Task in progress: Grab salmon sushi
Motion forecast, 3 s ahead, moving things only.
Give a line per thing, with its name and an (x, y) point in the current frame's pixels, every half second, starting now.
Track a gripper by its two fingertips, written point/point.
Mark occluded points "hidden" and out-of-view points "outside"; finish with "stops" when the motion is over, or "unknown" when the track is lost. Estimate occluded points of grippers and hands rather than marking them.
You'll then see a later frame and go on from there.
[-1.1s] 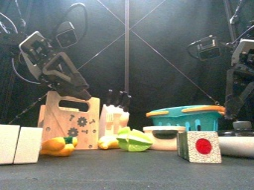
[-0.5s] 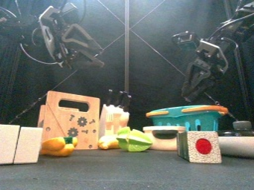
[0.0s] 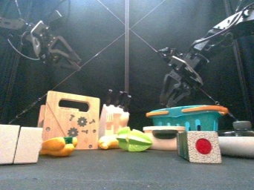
cream container with green latch: (164, 138) (166, 138) (168, 138) stops
left gripper: (81, 60)/(80, 69) (77, 65)/(76, 74) (73, 70)/(73, 78) (69, 75)/(69, 82) stops
right gripper: (162, 103)/(168, 108) (163, 113)/(171, 116) (165, 124)/(173, 125) (166, 134)/(176, 134) (166, 133)/(174, 133) (166, 133)/(172, 133) (166, 132)/(171, 132)

